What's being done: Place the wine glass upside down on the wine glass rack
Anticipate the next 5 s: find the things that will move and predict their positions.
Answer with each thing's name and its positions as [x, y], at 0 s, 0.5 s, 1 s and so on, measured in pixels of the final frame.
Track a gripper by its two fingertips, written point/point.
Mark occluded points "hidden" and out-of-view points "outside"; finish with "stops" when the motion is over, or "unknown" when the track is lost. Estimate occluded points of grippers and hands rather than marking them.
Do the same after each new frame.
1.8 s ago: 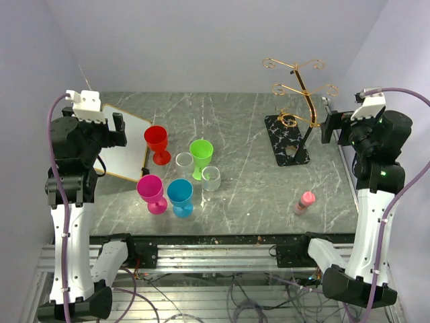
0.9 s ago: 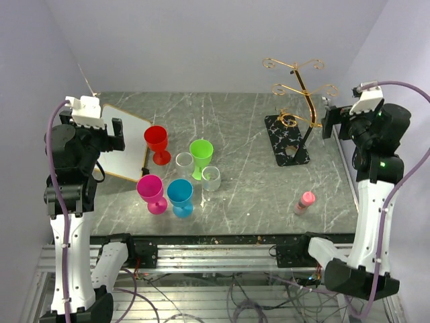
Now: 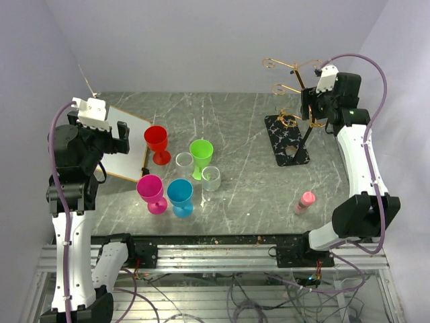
gold wine glass rack with black base: [293, 118] [292, 118] [290, 119] [287, 122] [284, 122] [281, 123] stops
robot's left gripper: [99, 122]/[128, 128] [100, 122]/[129, 129] [105, 130]/[133, 139] [109, 134]/[136, 143] [111, 138]/[137, 147] [112, 138]/[138, 147] [112, 138]/[137, 147] [115, 142]/[140, 152] [120, 148]/[143, 159] [116, 136]/[140, 143] [127, 133]/[147, 138]
robot's right gripper: [302, 110]/[321, 106] [305, 109]/[311, 108] [304, 110]/[308, 109] [298, 115]/[302, 115] [289, 115]/[293, 115] [284, 115]/[289, 115] [281, 112]/[293, 111] [281, 107]/[306, 100] [287, 117]/[310, 101] [296, 128]/[321, 109] [298, 128]/[324, 111]

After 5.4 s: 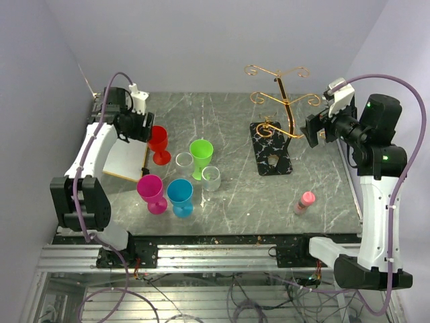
red wine glass: [158, 143] [158, 143] [158, 143] [159, 141] [160, 138] [159, 93] [184, 71] [201, 70] [206, 73] [222, 69] [267, 52]
robot's left gripper: [138, 133]/[153, 138] [149, 133]/[157, 136] [152, 126]/[153, 127] [150, 130]/[155, 133] [154, 131]/[154, 131] [147, 87]/[147, 87] [169, 61]/[169, 61] [187, 64]/[187, 64] [190, 65]/[190, 65] [189, 69]/[194, 73] [168, 62]/[188, 75]
robot's right gripper: [302, 127]/[327, 111] [301, 128]/[326, 112] [299, 131]/[324, 115] [299, 132]/[323, 116] [299, 133]/[323, 117] [300, 116]/[324, 99] [269, 89]/[285, 77] [230, 87]/[239, 80] [231, 81]/[233, 80] [236, 80]/[237, 79] [297, 62]/[298, 62]

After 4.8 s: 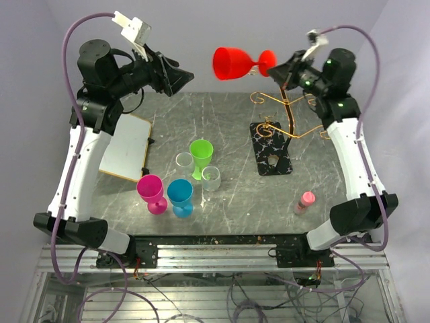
red wine glass: [241, 63] [301, 37] [343, 36] [350, 63] [327, 83] [304, 91] [290, 92] [285, 87] [290, 79] [294, 84] [301, 83]
robot's left gripper: [180, 64]/[195, 75] [156, 71]/[180, 82] [148, 76]/[172, 87] [145, 78]/[170, 89] [145, 78]/[170, 90] [146, 82]/[170, 93] [149, 84]/[172, 96] [152, 86]/[174, 98] stops
robot's right gripper: [268, 70]/[268, 70] [332, 49]/[334, 49] [378, 47]/[380, 47] [379, 62]/[381, 61] [348, 78]/[349, 77] [319, 76]/[320, 75] [302, 78]/[303, 77] [300, 74]/[300, 73] [304, 66]/[305, 65] [309, 71]/[310, 70] [315, 72]/[316, 71]

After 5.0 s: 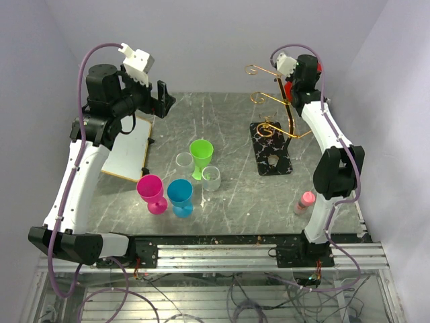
red wine glass: [301, 83] [297, 89] [294, 93] [299, 92] stops
pink wine glass: [153, 193] [153, 193] [153, 193] [153, 193] [153, 193] [153, 193] [153, 193] [153, 193] [151, 193] [148, 182] [146, 136]
robot's left gripper: [153, 88]/[175, 99] [153, 88]/[175, 99] [153, 88]/[175, 99] [153, 89]/[175, 100] [152, 96]/[174, 107] [155, 119]/[174, 134] [152, 144]/[166, 162] [143, 169]/[153, 184] [146, 181]/[148, 184] [142, 172]/[142, 172] [133, 125]/[133, 125]
robot's right gripper: [315, 72]/[316, 71] [309, 76]/[310, 75] [305, 79]/[306, 77] [303, 82]/[307, 77] [303, 79]/[310, 72] [312, 73]/[327, 63] [311, 99]/[333, 86] [311, 107]/[333, 94] [311, 109]/[333, 96] [315, 111]/[338, 97] [303, 116]/[324, 98]

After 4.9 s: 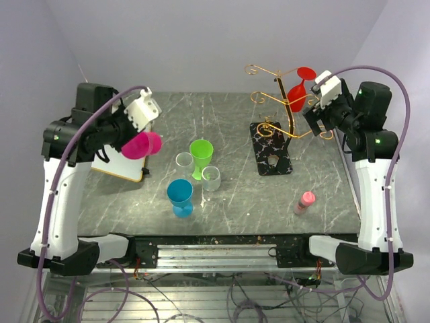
pink wine glass: [140, 145] [177, 90] [205, 67] [217, 70] [225, 73] [225, 76] [231, 77] [249, 69] [244, 71] [235, 83] [243, 85]
robot's left gripper: [132, 134]/[132, 134] [159, 83]/[159, 83] [183, 61]/[183, 61] [200, 67]/[200, 67] [204, 68]/[204, 68] [204, 71]/[204, 71] [202, 73]/[207, 79] [182, 74]/[200, 95] [150, 91]/[173, 111] [142, 98]/[166, 117] [141, 98]/[165, 117]
robot's right gripper: [307, 117]/[328, 99] [283, 98]/[298, 82] [240, 94]/[250, 81] [238, 78]/[243, 73] [245, 74]/[247, 73] [248, 76]/[253, 72] [253, 73]/[254, 72] [286, 61]/[287, 60] [274, 60]/[275, 60] [258, 72]/[259, 72] [264, 73]/[265, 73]

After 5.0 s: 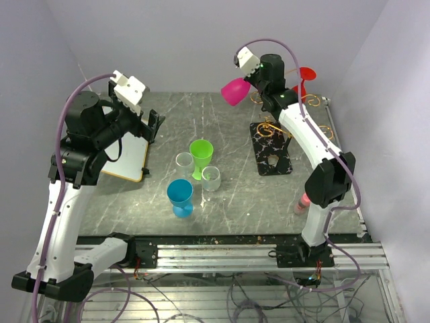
pink wine glass: [243, 85] [249, 84] [250, 82] [247, 79] [242, 79] [234, 81] [233, 84] [238, 85] [241, 88] [243, 90] [248, 89]
robot's right gripper: [264, 73]/[265, 73] [269, 76]/[270, 75] [269, 70]/[270, 69] [265, 68]/[265, 67] [259, 67]/[259, 66] [251, 67]/[252, 66] [249, 71]/[250, 70] [254, 72]/[255, 71] [255, 74]/[256, 72] [258, 77]/[259, 74] [264, 78]/[267, 73]

